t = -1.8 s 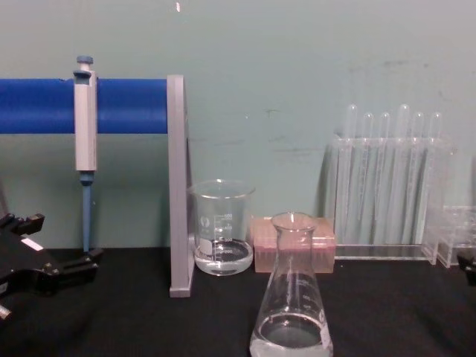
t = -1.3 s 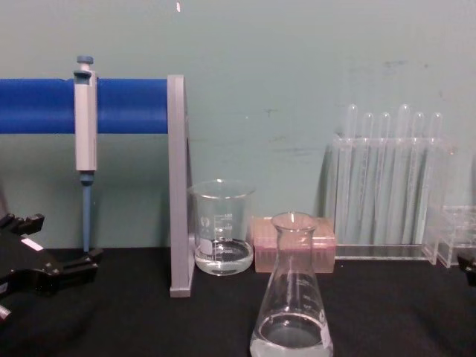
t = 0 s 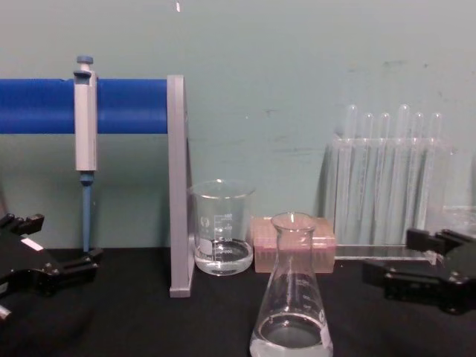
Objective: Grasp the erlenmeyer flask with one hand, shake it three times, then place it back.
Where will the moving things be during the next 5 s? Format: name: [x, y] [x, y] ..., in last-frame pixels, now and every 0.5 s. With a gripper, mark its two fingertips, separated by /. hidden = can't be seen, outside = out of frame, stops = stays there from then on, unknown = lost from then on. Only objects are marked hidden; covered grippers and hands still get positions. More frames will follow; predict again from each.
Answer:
robot's right gripper: [367, 268]/[410, 237] [325, 262]/[364, 230] [305, 258]/[342, 228] [289, 259]/[325, 229] [276, 256]/[312, 227] [273, 252]/[308, 223] [268, 253]/[303, 225] [267, 253]/[302, 225] [268, 252]/[301, 226] [275, 245]/[293, 231] [276, 244]/[292, 232]

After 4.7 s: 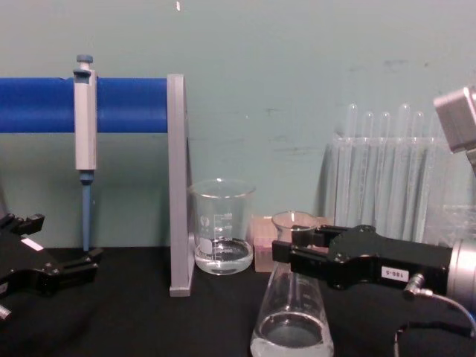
glass erlenmeyer flask: [292, 296] [292, 296] [296, 289] [293, 247] [296, 227] [293, 228] [271, 235] [250, 245] [280, 225] [344, 203] [400, 193]
robot's right gripper: [276, 244]/[292, 232] [276, 244]/[292, 232] [280, 237]/[296, 225] [281, 190]/[298, 179] [284, 169]/[302, 159] [285, 170]/[304, 160] [257, 175]/[275, 163] [233, 184]/[252, 170] [263, 166]/[284, 154] [339, 146]/[362, 138] [399, 139]/[423, 132]

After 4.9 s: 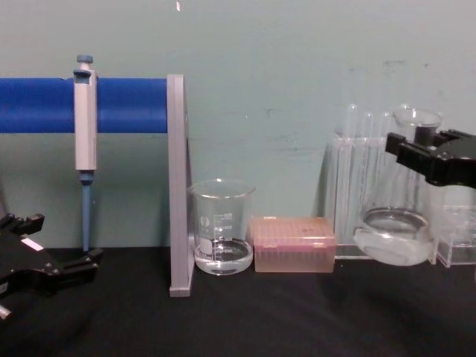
glass erlenmeyer flask: [401, 193] [395, 195] [324, 208] [254, 237] [248, 237] [301, 217] [379, 199] [394, 199] [354, 205] [275, 229] [245, 239]
robot's right gripper: [394, 139]/[418, 132] [386, 141]/[410, 134] [311, 152]/[332, 142] [241, 174]/[261, 160] [235, 173]/[255, 159] [286, 155]/[306, 145] [371, 144]/[393, 137] [394, 145]/[417, 138] [349, 148]/[371, 140] [257, 167]/[277, 154] [227, 175]/[247, 160]

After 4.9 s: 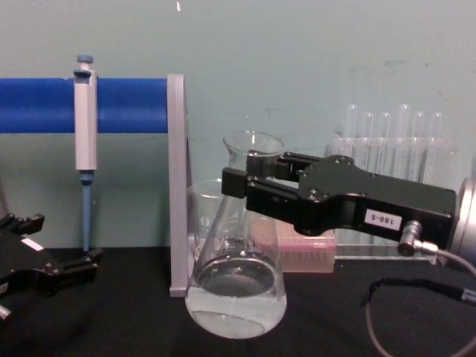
glass erlenmeyer flask: [242, 242] [260, 228] [339, 206] [384, 196] [360, 205] [320, 224] [296, 237] [289, 240] [287, 242] [286, 247] [283, 257]
robot's right gripper: [227, 175]/[247, 160] [249, 164]/[269, 151] [334, 143]/[356, 135] [377, 140]/[400, 132] [352, 148]/[374, 140] [312, 165]/[333, 155] [281, 178]/[300, 168] [276, 181]/[296, 170] [275, 182]/[294, 171] [274, 185]/[293, 175] [271, 196]/[290, 185]

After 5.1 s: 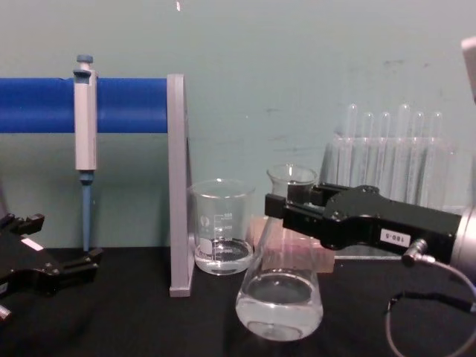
glass erlenmeyer flask: [283, 259] [281, 274] [279, 284] [279, 288] [278, 292] [279, 300] [279, 304] stops
robot's right gripper: [270, 200]/[289, 188] [267, 215]/[286, 203] [265, 226]/[283, 214] [264, 231]/[282, 219] [263, 236]/[281, 224] [264, 243]/[281, 231] [263, 248]/[280, 236] [262, 250]/[280, 238] [262, 251]/[280, 238] [262, 251]/[280, 239] [255, 257]/[285, 236]

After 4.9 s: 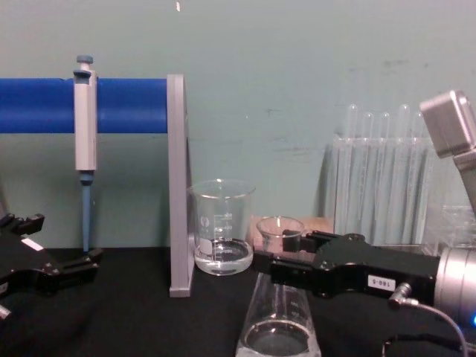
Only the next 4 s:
robot's right gripper: [258, 255]/[284, 237] [252, 260]/[291, 233] [252, 259]/[291, 232] [278, 272]/[315, 241] [343, 240]/[386, 217] [369, 208]/[424, 191] [375, 232]/[432, 220] [375, 251]/[431, 239] [374, 250]/[431, 237]

